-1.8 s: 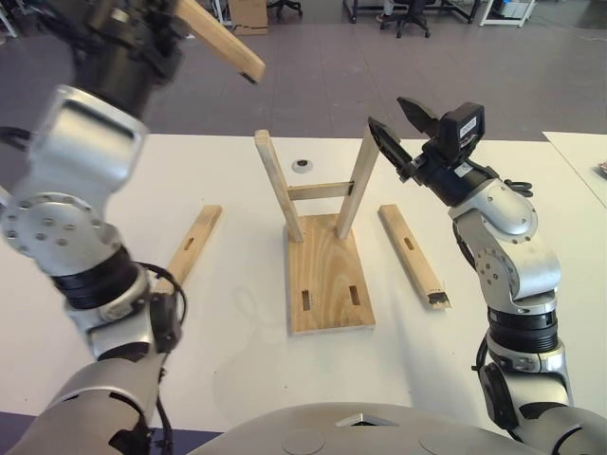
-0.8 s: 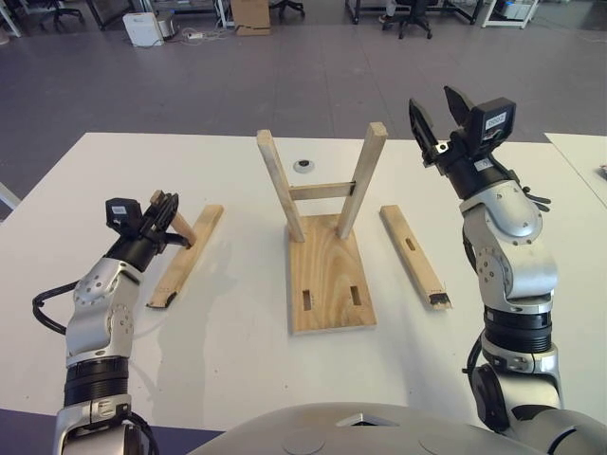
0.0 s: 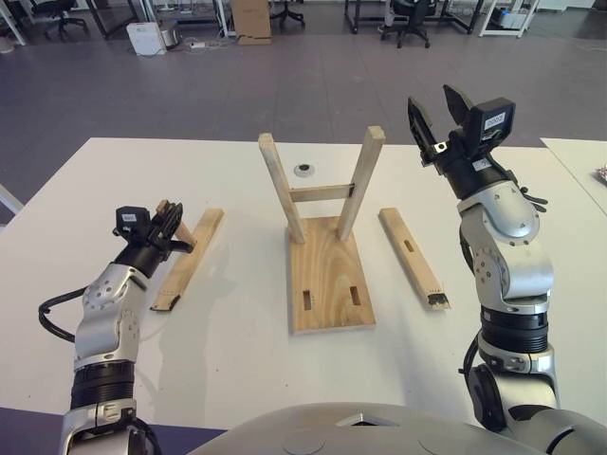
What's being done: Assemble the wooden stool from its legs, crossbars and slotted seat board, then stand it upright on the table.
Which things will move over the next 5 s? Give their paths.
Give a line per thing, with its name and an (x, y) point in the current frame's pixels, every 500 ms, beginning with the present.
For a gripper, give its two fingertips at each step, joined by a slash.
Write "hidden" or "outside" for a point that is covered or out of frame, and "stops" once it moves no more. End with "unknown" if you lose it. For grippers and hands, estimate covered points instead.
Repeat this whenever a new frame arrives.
short wooden crossbar: (176, 225) (178, 227) (178, 238) (176, 239) (175, 237) (147, 132) (180, 57) (283, 35) (298, 66) (317, 184) (322, 245)
slotted wooden leg: (189, 259) (191, 259) (190, 269) (191, 269) (193, 267) (193, 170) (242, 101) (346, 82) (369, 106) (385, 186) (383, 234)
left gripper: (168, 201)/(181, 204) (176, 234)/(195, 228) (185, 252)/(210, 254) (184, 266)/(207, 271) (180, 278)/(199, 286) (168, 193)/(190, 200) (200, 134)/(224, 145) (280, 122)/(303, 142) (281, 148)/(303, 167) (237, 217)/(254, 222) (220, 223)/(241, 225)
right gripper: (409, 97)/(444, 84) (406, 98)/(440, 85) (400, 106)/(435, 95) (400, 114)/(434, 105) (401, 122)/(435, 115) (417, 67)/(452, 61) (416, 22)/(436, 31) (396, 4)/(383, 34) (396, 45)/(377, 56) (383, 164)/(378, 149) (372, 229)/(368, 204)

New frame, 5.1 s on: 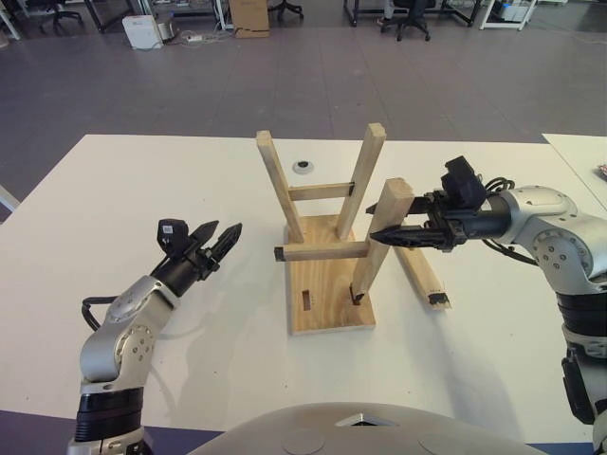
short wooden crossbar: (322, 251) (322, 256) (321, 263) (321, 269) (319, 266) stops
slotted wooden leg: (381, 240) (381, 244) (380, 251) (380, 259) (379, 255) stops
slotted wooden leg: (414, 256) (414, 256) (414, 256) (414, 256) (414, 256) (414, 256) (422, 245) (395, 118) (355, 72) (327, 95) (271, 82)
left gripper: (219, 221)/(242, 224) (218, 219)/(240, 222) (222, 221)/(244, 224) (225, 224)/(247, 226) (224, 231)/(246, 232) (222, 244)/(244, 244) (217, 238)/(239, 238) (220, 79)/(251, 79) (257, 7)/(282, 18) (291, 20)/(302, 38) (220, 17)/(234, 27)
right gripper: (370, 236)/(366, 210) (370, 240)/(366, 215) (371, 252)/(366, 226) (372, 265)/(366, 237) (369, 282)/(370, 250) (389, 263)/(407, 242) (413, 256)/(433, 249) (391, 144)/(411, 131) (364, 125)/(378, 98) (356, 164)/(363, 130) (391, 134)/(398, 104)

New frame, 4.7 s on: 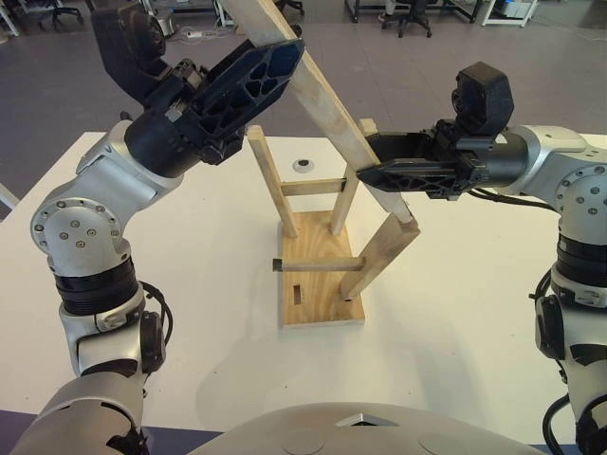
short wooden crossbar: (319, 264) (319, 264) (319, 264) (319, 264) (319, 264) (319, 264) (324, 264) (335, 254) (339, 250) (342, 248) (332, 250)
slotted wooden leg: (379, 253) (379, 253) (379, 253) (379, 253) (379, 253) (379, 253) (386, 252) (392, 242) (395, 237) (396, 233) (387, 235)
slotted wooden leg: (321, 102) (239, 68) (180, 83) (156, 172) (190, 222) (242, 256) (258, 251) (273, 253) (281, 251) (287, 249) (275, 254)
wooden stool seat board with two legs attached: (317, 241) (317, 241) (317, 241) (317, 241) (317, 241) (317, 241) (320, 241) (327, 234) (328, 231) (328, 229) (318, 228)
left gripper: (298, 27)/(304, 43) (168, 10)/(186, 16) (101, 41)/(126, 44) (128, 144)/(152, 154) (180, 191)/(182, 216) (237, 227)/(236, 255) (259, 225)/(257, 252) (273, 229)/(276, 256) (281, 227)/(287, 256) (287, 224)/(297, 254) (288, 255)/(307, 286)
right gripper: (357, 173)/(361, 138) (414, 108)/(422, 80) (461, 80)/(473, 61) (493, 107)/(510, 99) (475, 114)/(493, 107) (458, 108)/(475, 100) (451, 112)/(469, 103) (415, 147)/(426, 127) (399, 160)/(409, 139) (389, 168)/(399, 149) (386, 162)/(396, 138)

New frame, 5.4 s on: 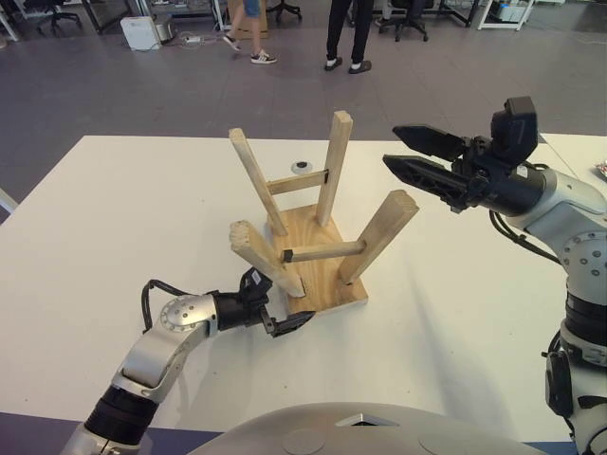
short wooden crossbar: (323, 251) (329, 245) (335, 239) (345, 245) (337, 238) (322, 238) (323, 245) (324, 247) (323, 250) stops
slotted wooden leg: (379, 236) (384, 225) (389, 214) (391, 211) (377, 201) (365, 206) (379, 235) (383, 242) stops
slotted wooden leg: (266, 258) (279, 254) (293, 251) (313, 258) (296, 255) (274, 252) (268, 238) (267, 234) (267, 238) (267, 242) (267, 247)
wooden stool seat board with two legs attached: (310, 227) (311, 226) (312, 224) (307, 228) (294, 225) (287, 223) (319, 222) (327, 222) (322, 226) stops
left gripper: (289, 280)/(316, 312) (271, 271)/(299, 301) (253, 262)/(283, 290) (268, 217)/(303, 253) (230, 146)/(278, 179) (121, 132)/(188, 155) (213, 138)/(260, 163) (183, 48)/(225, 69) (269, 200)/(302, 217) (281, 209)/(316, 230) (265, 167)/(306, 192)
right gripper: (383, 157)/(393, 129) (355, 179)/(370, 149) (326, 200)/(347, 169) (319, 211)/(338, 179) (338, 130)/(371, 91) (377, 145)/(407, 113) (370, 179)/(393, 151) (398, 83)/(420, 65) (369, 126)/(391, 113) (351, 148)/(374, 131) (339, 153)/(364, 131)

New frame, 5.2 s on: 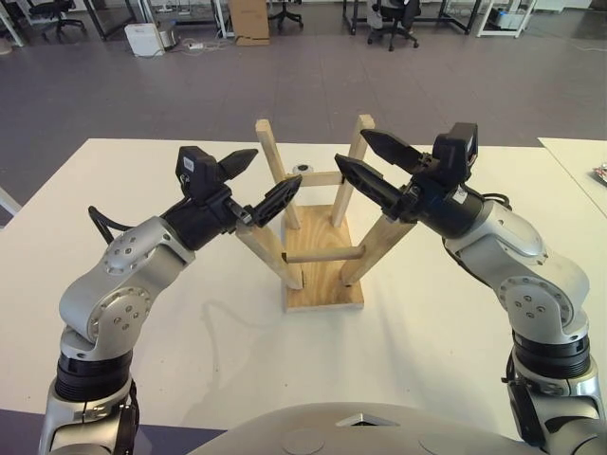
short wooden crossbar: (323, 254) (336, 264) (337, 274) (332, 274) (332, 273) (336, 272) (335, 264) (333, 267) (330, 267) (325, 267) (322, 267)
slotted wooden leg: (381, 244) (396, 250) (397, 259) (392, 260) (390, 257) (396, 258) (395, 256) (392, 252) (389, 250) (384, 251) (381, 250)
slotted wooden leg: (267, 248) (279, 258) (279, 268) (275, 268) (276, 268) (280, 264) (281, 250) (278, 261) (275, 262) (269, 262) (267, 262)
wooden stool seat board with two legs attached: (321, 227) (326, 237) (326, 245) (323, 246) (320, 246) (325, 244) (332, 238) (324, 240) (319, 241) stops
left gripper: (258, 150)/(302, 176) (222, 112)/(281, 137) (180, 166)/(250, 179) (161, 208)/(231, 213) (150, 195)/(213, 201) (247, 249)/(295, 253) (224, 144)/(274, 158) (252, 150)/(305, 173) (263, 136)/(318, 154) (272, 122)/(331, 142) (263, 97)/(326, 132)
right gripper: (335, 155)/(360, 131) (385, 98)/(415, 87) (413, 154)/(448, 146) (420, 191)/(460, 180) (437, 151)/(481, 141) (403, 146)/(438, 141) (388, 145)/(420, 139) (386, 136)/(419, 132) (385, 132)/(418, 129) (380, 134)/(414, 130) (374, 133)/(408, 129)

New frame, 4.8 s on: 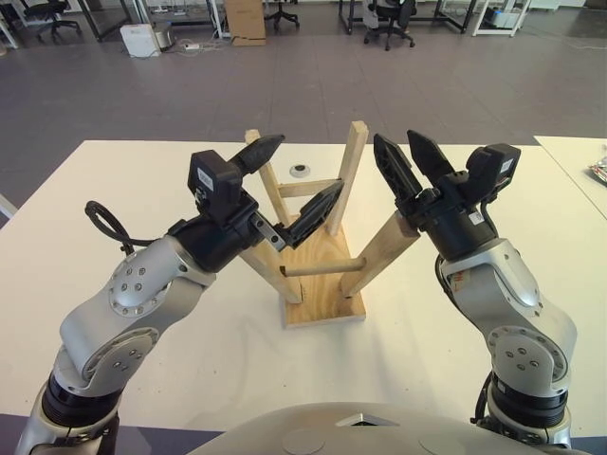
short wooden crossbar: (322, 267) (322, 267) (322, 265) (322, 263) (322, 261) (358, 286) (273, 250) (273, 250) (260, 241) (267, 203) (306, 222)
slotted wooden leg: (381, 250) (381, 250) (380, 250) (379, 249) (378, 248) (386, 250) (256, 218) (258, 219) (253, 206) (270, 184) (322, 196)
slotted wooden leg: (267, 262) (267, 262) (267, 259) (267, 256) (267, 253) (329, 322) (287, 292) (288, 290) (252, 279) (249, 214) (281, 240)
wooden stool seat board with two legs attached: (315, 240) (315, 240) (315, 238) (316, 236) (316, 234) (278, 288) (349, 254) (349, 254) (339, 256) (334, 241) (300, 242)
left gripper: (285, 136)/(343, 181) (230, 39)/(300, 59) (192, 64)/(257, 72) (154, 89)/(214, 85) (117, 114)/(172, 98) (107, 124)/(159, 111) (129, 158)/(176, 153) (205, 280)/(229, 295) (238, 304)/(244, 311) (238, 270)/(240, 273) (224, 258)/(225, 261)
right gripper: (376, 134)/(409, 130) (373, 132)/(406, 128) (370, 171)/(398, 162) (367, 211)/(389, 196) (364, 250)/(381, 230) (384, 258)/(397, 228) (383, 225)/(384, 221) (397, 267)/(398, 264) (387, 293)/(388, 289) (386, 289)/(387, 286) (382, 288)/(383, 285)

